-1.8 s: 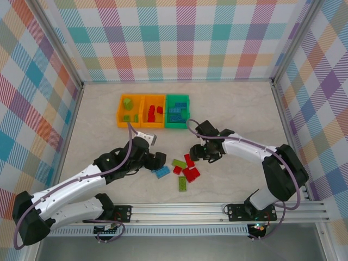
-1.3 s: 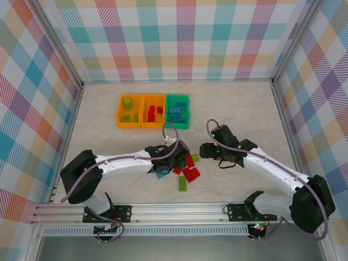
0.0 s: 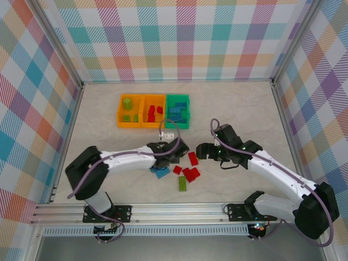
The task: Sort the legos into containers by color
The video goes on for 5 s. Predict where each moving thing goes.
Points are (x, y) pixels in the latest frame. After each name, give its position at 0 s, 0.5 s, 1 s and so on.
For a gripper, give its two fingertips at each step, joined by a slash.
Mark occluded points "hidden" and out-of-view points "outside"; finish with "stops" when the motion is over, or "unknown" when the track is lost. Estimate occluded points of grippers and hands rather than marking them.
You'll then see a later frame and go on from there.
blue lego brick: (157, 166) (157, 166) (157, 166) (157, 166) (157, 166) hidden hidden hidden hidden (180, 109) (180, 109)
robot's left gripper: (169, 152)/(169, 152) (119, 110)/(119, 110) (120, 107)/(125, 104) (122, 116)/(130, 117) (102, 143)/(122, 151) (105, 144)/(126, 153) (121, 137)/(139, 142) (121, 138)/(140, 137) (141, 145)/(158, 148) (173, 160)/(183, 166) (174, 166)/(182, 170)
robot's right gripper: (198, 152)/(214, 154) (195, 151)/(210, 152) (195, 151)/(210, 152) (164, 159)/(179, 154) (146, 171)/(162, 162) (150, 167)/(160, 161) (167, 117)/(178, 115) (165, 104)/(181, 101) (175, 111)/(193, 107) (197, 139)/(215, 135) (196, 139)/(214, 136)

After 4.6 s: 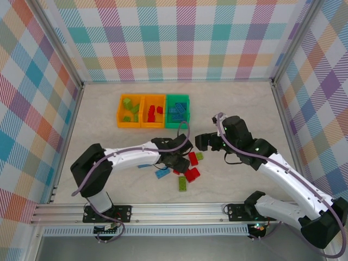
small red lego brick: (177, 170) hidden hidden hidden hidden hidden (154, 105) (154, 105) (154, 105) (154, 105) hidden
long red lego brick: (188, 175) (194, 179) (206, 183) (206, 183) (206, 183) (206, 183) (205, 183) (205, 183) hidden hidden (156, 111)
robot's left gripper: (173, 161)/(184, 167) (174, 167)/(181, 170) (175, 164)/(180, 167) (151, 117)/(156, 117) (146, 100)/(156, 98) (134, 112)/(148, 115) (131, 137)/(147, 151) (134, 139)/(148, 155) (142, 153)/(149, 175) (118, 140)/(137, 152) (110, 139)/(131, 149)
robot's right gripper: (197, 138)/(216, 135) (196, 139)/(214, 136) (196, 139)/(214, 136) (196, 139)/(215, 137) (196, 141)/(214, 139) (198, 164)/(214, 164) (198, 187)/(216, 185) (194, 182)/(211, 182) (196, 172)/(207, 172) (159, 118)/(170, 116) (148, 105)/(160, 101)

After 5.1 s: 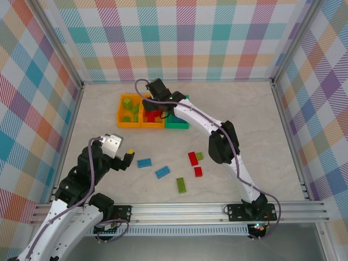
long red lego brick: (193, 159) (193, 159) (193, 159) (193, 159) (193, 159) (193, 159) hidden hidden hidden hidden (180, 139)
blue lego brick: (144, 163) (144, 163) (144, 163) (145, 164) (148, 151) (156, 117) (175, 109) stops
robot's left gripper: (109, 139)/(130, 149) (109, 140)/(131, 144) (127, 167)/(136, 152) (142, 169)/(149, 155) (142, 166)/(145, 161) (153, 116)/(158, 113) (171, 108)/(180, 105) (168, 108)/(179, 105) (143, 120)/(160, 126) (142, 142)/(155, 160) (145, 147)/(154, 167)
robot's right gripper: (147, 104)/(160, 99) (160, 118)/(175, 110) (178, 153)/(193, 141) (181, 156)/(197, 146) (183, 156)/(199, 146) (182, 153)/(198, 144) (187, 155)/(204, 147) (190, 155)/(207, 149) (188, 159)/(202, 158) (189, 164)/(199, 163) (185, 152)/(190, 152)

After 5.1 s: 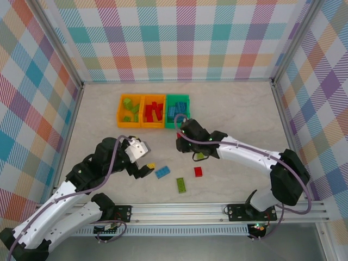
long red lego brick: (180, 139) (172, 132) (164, 125) (156, 118) (156, 118) (156, 118) (156, 118) hidden (156, 118) stops
small green lego brick: (200, 156) (200, 156) (200, 156) (200, 156) (200, 156) (199, 156) hidden hidden hidden (129, 114) (129, 114)
robot's left gripper: (142, 143)/(154, 163) (121, 133)/(141, 144) (122, 133)/(142, 144) (135, 133)/(152, 131) (186, 142)/(203, 141) (189, 153)/(203, 154) (194, 157)/(199, 157) (174, 128)/(180, 127) (130, 105)/(135, 103) (125, 109)/(134, 104) (114, 116)/(127, 112)
robot's right gripper: (179, 144)/(184, 144) (155, 113)/(160, 112) (153, 110)/(163, 107) (180, 132)/(197, 125) (205, 157)/(223, 153) (212, 163)/(229, 161) (209, 166)/(226, 164) (196, 161)/(213, 158) (186, 156)/(202, 152) (185, 157)/(201, 152) (166, 166)/(182, 159)

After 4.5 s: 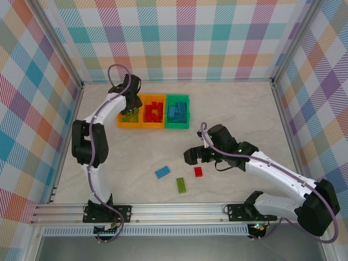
blue lego brick: (163, 172) (163, 172) (163, 172) hidden hidden hidden (180, 117) stops
robot's left gripper: (125, 109)/(134, 104) (114, 117)/(128, 113) (115, 141)/(133, 145) (118, 145)/(135, 156) (137, 144)/(147, 161) (129, 143)/(143, 157) (127, 142)/(142, 156) (124, 135)/(141, 136) (155, 161)/(170, 159) (173, 181)/(187, 180) (175, 183)/(182, 183)
robot's right gripper: (185, 157)/(201, 152) (166, 166)/(181, 159) (154, 172)/(171, 164) (160, 170)/(169, 166) (166, 147)/(176, 146) (172, 100)/(183, 99) (172, 105)/(187, 103) (186, 127)/(203, 124) (196, 148)/(211, 147) (198, 151)/(214, 150) (201, 155)/(217, 154)

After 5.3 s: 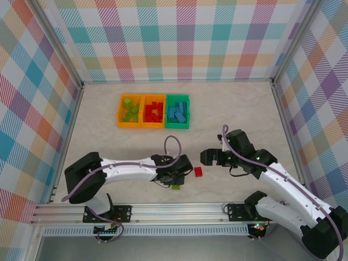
small red lego brick: (198, 172) (198, 172) (198, 172) (198, 172) (198, 172) (198, 172) hidden hidden hidden (158, 103) (158, 103)
long green lego brick: (176, 183) (158, 153) (139, 124) (131, 114) hidden (131, 114) stops
robot's left gripper: (173, 178)/(179, 178) (151, 128)/(156, 127) (127, 104)/(133, 102) (121, 104)/(133, 99) (136, 120)/(151, 126) (134, 141)/(148, 158) (138, 144)/(150, 163) (123, 138)/(140, 152) (121, 137)/(139, 151) (104, 138)/(127, 139) (98, 140)/(119, 136)
robot's right gripper: (202, 157)/(219, 157) (199, 156)/(215, 157) (198, 153)/(215, 154) (198, 155)/(215, 156) (189, 171)/(206, 170) (194, 173)/(200, 172) (180, 143)/(186, 142) (158, 110)/(163, 109) (151, 101)/(161, 99) (174, 115)/(193, 108) (235, 136)/(256, 138)

